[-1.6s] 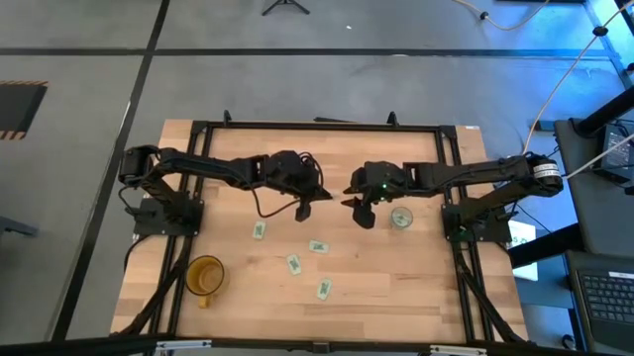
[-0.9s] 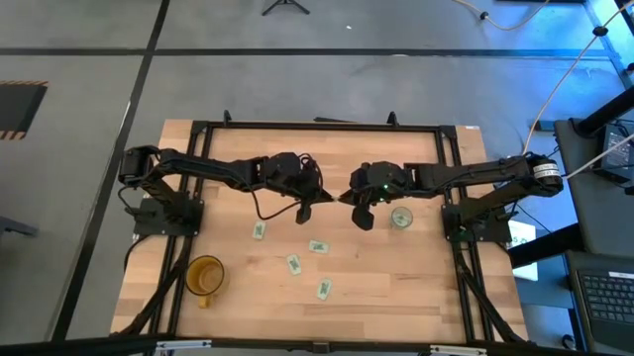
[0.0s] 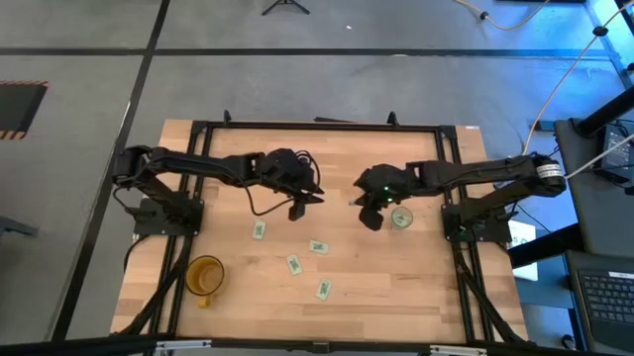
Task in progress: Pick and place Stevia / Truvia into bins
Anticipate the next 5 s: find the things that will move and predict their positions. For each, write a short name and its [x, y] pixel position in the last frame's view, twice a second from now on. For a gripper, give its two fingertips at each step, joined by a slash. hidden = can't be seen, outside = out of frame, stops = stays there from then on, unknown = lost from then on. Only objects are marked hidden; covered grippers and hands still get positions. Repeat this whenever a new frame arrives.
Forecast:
green sweetener packet: [354, 203] hidden hidden hidden hidden [401, 219] stops
robot's left gripper: [323, 194]/[323, 201] [322, 191]/[322, 198] [322, 192]/[322, 198] [322, 192]/[322, 198] [322, 192]/[321, 199] [311, 221]/[309, 224] [306, 245]/[306, 245] [312, 249]/[312, 249] [315, 245]/[315, 245] [312, 245]/[312, 245] [310, 248]/[310, 248]
robot's right gripper: [356, 204]/[356, 204] [403, 204]/[403, 204] [404, 212]/[404, 212] [402, 215]/[403, 214] [403, 217]/[409, 211] [361, 202]/[366, 197] [344, 219]/[349, 215] [342, 227]/[347, 224] [340, 228]/[346, 225] [333, 233]/[338, 230] [330, 239]/[335, 237]

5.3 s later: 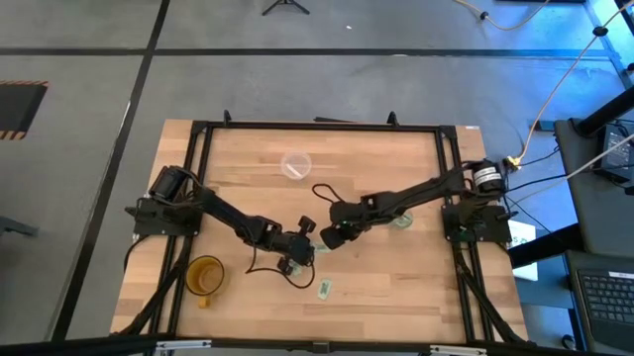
green sweetener packet: [320, 247] [320, 247] [321, 246] [327, 238] [333, 230] hidden hidden hidden hidden hidden hidden
robot's left gripper: [313, 248]/[313, 248] [313, 248]/[313, 248] [313, 247]/[313, 247] [313, 241]/[312, 243] [309, 219]/[308, 224] [315, 199]/[316, 205] [317, 186]/[318, 191] stops
robot's right gripper: [329, 243]/[335, 240] [326, 250]/[332, 247] [326, 250]/[330, 248] [328, 250]/[328, 250] [339, 230]/[339, 230] [405, 215]/[405, 215] [420, 222]/[420, 222] [414, 221]/[414, 221] [406, 218]/[406, 218] stops

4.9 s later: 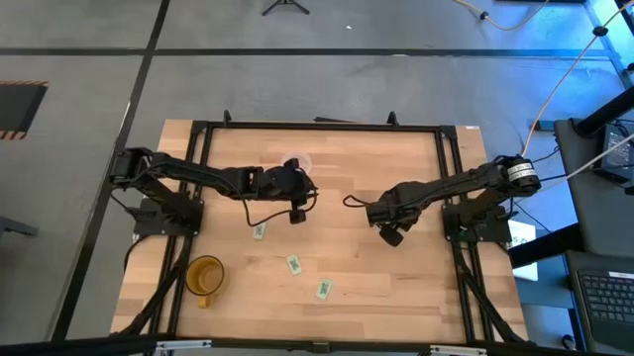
green sweetener packet: [259, 229] [259, 229] [259, 229] [259, 229] [259, 229] [262, 229] [279, 230] [295, 230] [303, 230] stops
robot's left gripper: [317, 189]/[318, 193] [317, 188]/[317, 193] [279, 207]/[278, 211] [260, 221]/[260, 222] [258, 229]/[258, 229] [259, 230]/[259, 230] [280, 234]/[280, 234] [298, 232]/[298, 232] [303, 230]/[303, 230] stops
robot's right gripper: [406, 222]/[407, 220] [403, 216]/[406, 212] [347, 202]/[350, 198] [337, 200]/[339, 195] [337, 200]/[340, 196] [338, 202]/[340, 198] [335, 210]/[338, 206] [329, 216]/[331, 211] [325, 222]/[333, 214] [319, 220]/[328, 214] [312, 228]/[321, 223]

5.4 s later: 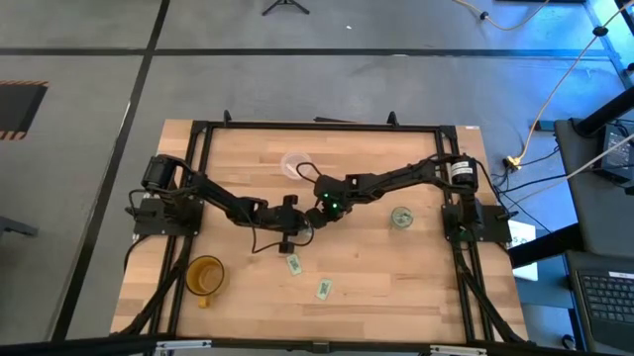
robot's left gripper: [308, 227]/[308, 227] [309, 227]/[309, 227] [309, 227]/[309, 227] [309, 227]/[309, 227] [309, 227]/[309, 227] [309, 224]/[309, 227] [297, 195]/[298, 200] [301, 180]/[303, 185] stops
robot's right gripper: [311, 229]/[320, 225] [310, 227]/[319, 224] [308, 227]/[315, 225] [308, 226]/[312, 225] [310, 226]/[311, 225] [310, 223]/[311, 223] [334, 194]/[334, 194] [385, 200]/[385, 200] [399, 216]/[399, 216] [403, 214]/[403, 214] [399, 217]/[399, 216]

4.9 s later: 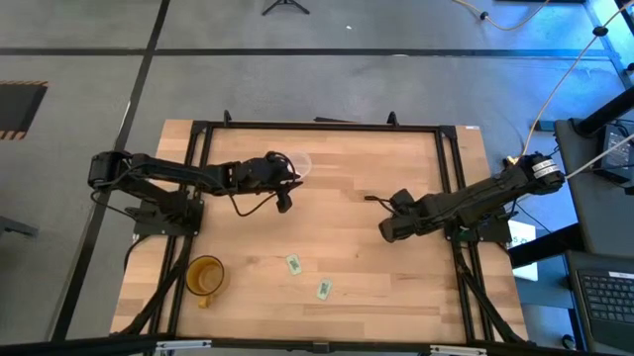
green sweetener packet: [293, 264] [293, 264] [293, 264] [293, 264] [293, 264] [296, 263] [301, 255] [306, 237] hidden hidden hidden
robot's left gripper: [300, 177]/[302, 182] [300, 177]/[302, 182] [303, 187]/[304, 193] [291, 233]/[289, 236] [294, 258]/[294, 258] [293, 267]/[293, 267] [297, 261]/[297, 261] [304, 241]/[304, 241] [307, 236]/[307, 236] [313, 240]/[313, 240] [313, 240]/[313, 240]
robot's right gripper: [399, 216]/[399, 216] [398, 217]/[400, 216] [393, 217]/[400, 211] [351, 221]/[355, 215] [348, 214]/[352, 208] [348, 222]/[352, 216] [345, 238]/[349, 232] [330, 238]/[336, 234] [315, 235]/[320, 233] [317, 238]/[322, 237] [320, 239]/[321, 239]

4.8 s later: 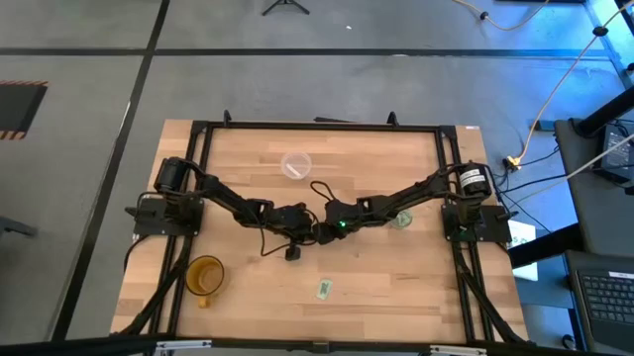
green sweetener packet: hidden hidden [338, 220] hidden hidden [403, 221] [402, 220] stops
robot's left gripper: [313, 240]/[313, 240] [311, 237]/[311, 240] [309, 216]/[309, 221] [313, 201]/[313, 207] [312, 195]/[313, 200] [312, 194]/[313, 199] [312, 194]/[313, 199] [312, 195]/[313, 199] [312, 195]/[313, 199] [312, 195]/[313, 199] [313, 204]/[313, 208]
robot's right gripper: [319, 239]/[322, 238] [320, 239]/[320, 239] [323, 232]/[323, 232] [387, 221]/[387, 221] [415, 229]/[415, 229] [410, 219]/[410, 219] [404, 216]/[404, 216] [401, 216]/[401, 216] [403, 217]/[405, 215] [400, 217]/[405, 213] [384, 204]/[388, 200]

